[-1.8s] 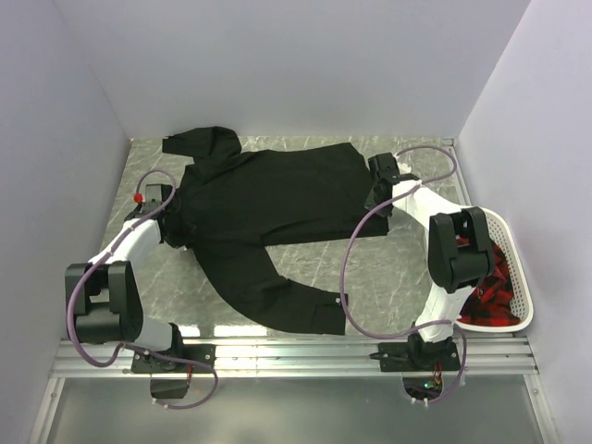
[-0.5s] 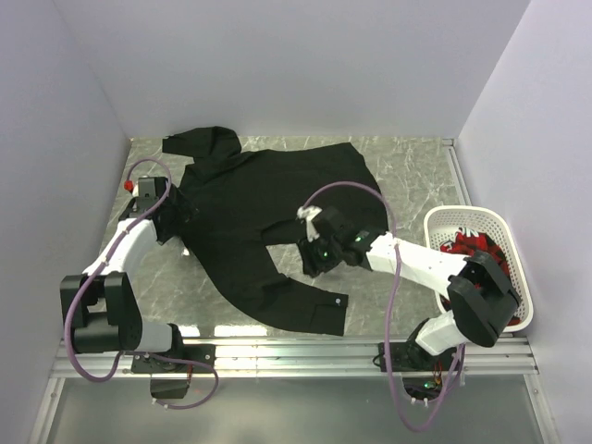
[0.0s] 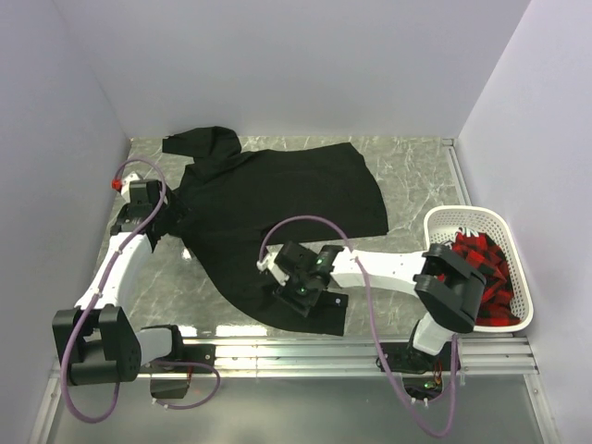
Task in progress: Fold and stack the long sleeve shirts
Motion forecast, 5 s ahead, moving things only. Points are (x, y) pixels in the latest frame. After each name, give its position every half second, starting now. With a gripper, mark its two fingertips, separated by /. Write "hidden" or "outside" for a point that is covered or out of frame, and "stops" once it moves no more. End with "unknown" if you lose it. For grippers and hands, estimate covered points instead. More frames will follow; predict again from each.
black long sleeve shirt: (268, 213) (268, 213) (266, 207) (265, 196) (265, 192) (265, 192) (265, 192) (265, 192) (262, 195) (260, 197) (259, 198)
robot's left gripper: (160, 230)/(183, 211) (157, 231)/(180, 212) (157, 232)/(180, 212) (158, 233)/(181, 214) (168, 252)/(189, 234) (178, 257)/(191, 245) (178, 250)/(185, 243) (183, 250)/(189, 245) (180, 247)/(180, 247) (164, 251)/(169, 247) (157, 254)/(167, 246)
robot's right gripper: (297, 313)/(305, 299) (298, 316)/(301, 307) (289, 285)/(289, 285) (279, 170)/(279, 170) (258, 131)/(258, 131) (251, 141)/(251, 141) (248, 146)/(248, 146) (247, 149)/(247, 149) (249, 155)/(249, 155) stops

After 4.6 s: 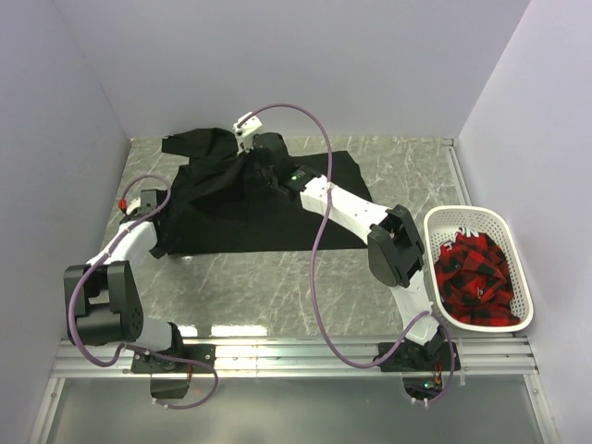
robot's right gripper: (253, 156)/(253, 156) (253, 155)/(253, 155) (253, 165)/(260, 160) (296, 183)/(312, 180) (369, 226)/(383, 234) (367, 237)/(379, 246) (370, 239)/(375, 243) (371, 242)/(371, 242) (371, 241)/(371, 241) (371, 241)/(371, 241) (375, 238)/(375, 238)

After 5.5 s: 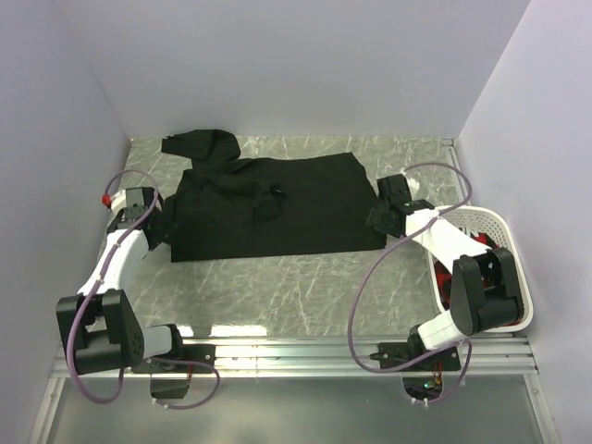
robot's left gripper: (145, 251)/(165, 233) (172, 243)/(196, 226) (171, 240)/(196, 223) (172, 238)/(198, 221) stops
robot's right gripper: (372, 224)/(387, 230) (301, 200)/(316, 196) (266, 205)/(278, 199) (264, 210)/(275, 204) (260, 206)/(275, 200) (265, 206)/(267, 205) (269, 186)/(269, 186) (295, 169)/(295, 169) (334, 188)/(334, 188) (342, 212)/(342, 212) (345, 209)/(363, 209)

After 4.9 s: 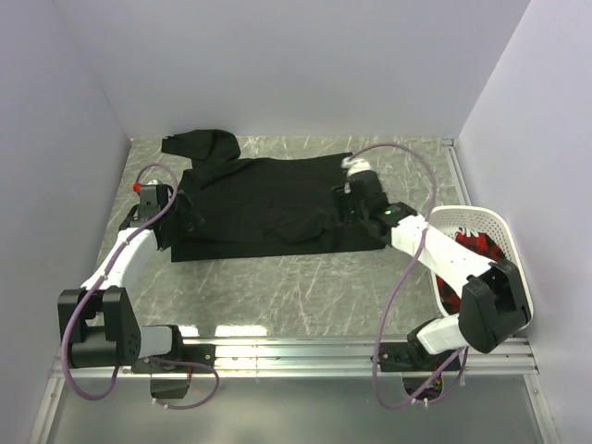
robot's right gripper: (338, 214)/(357, 209) (325, 235)/(341, 236) (325, 240)/(332, 239) (332, 184)/(332, 184) (334, 241)/(341, 231) (342, 222)/(360, 219) (339, 227)/(350, 234) (333, 228)/(341, 236) (332, 229)/(339, 235) (336, 228)/(336, 228) (355, 210)/(355, 210)

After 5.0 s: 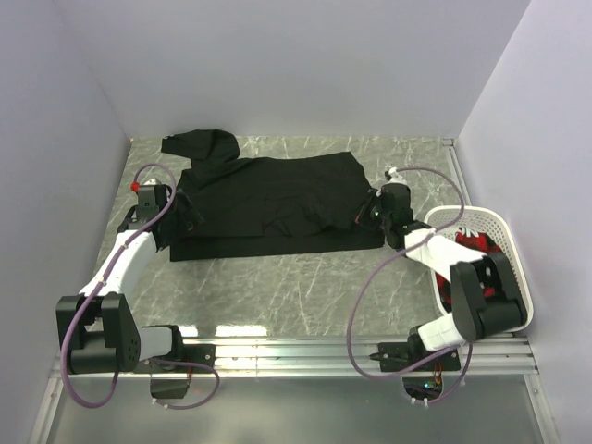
robot's left gripper: (176, 237)/(201, 220) (176, 238)/(201, 221) (189, 237)/(206, 220) (202, 242)/(212, 228) (204, 232)/(207, 227) (198, 228)/(198, 228) (195, 233)/(196, 233) (185, 239)/(200, 217) (167, 226)/(191, 207) (165, 227)/(189, 209) (162, 228)/(186, 209)
robot's right gripper: (353, 212)/(353, 212) (360, 214)/(360, 214) (362, 230)/(362, 230) (359, 230)/(359, 230) (357, 229)/(357, 229) (359, 227)/(359, 227) (354, 228)/(361, 230) (343, 196)/(354, 202) (338, 209)/(346, 216) (344, 208)/(344, 208) (348, 198)/(348, 198)

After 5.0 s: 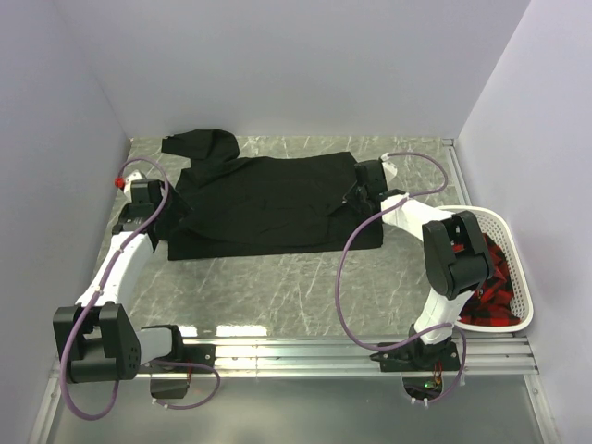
robot's left gripper: (162, 228)/(186, 209) (161, 228)/(185, 209) (161, 229)/(185, 210) (161, 229)/(185, 210) (160, 231)/(183, 211) (194, 211)/(211, 197) (219, 221)/(226, 215) (206, 230)/(209, 224) (187, 231)/(200, 211) (205, 219)/(228, 203) (204, 239)/(228, 224)
robot's right gripper: (349, 198)/(349, 198) (347, 197)/(358, 204) (340, 183)/(347, 187) (337, 210)/(342, 215) (345, 211)/(349, 216) (345, 206)/(350, 210) (339, 211)/(343, 215) (345, 213)/(349, 217) (357, 213)/(363, 217) (299, 212)/(313, 211) (299, 235)/(312, 232)

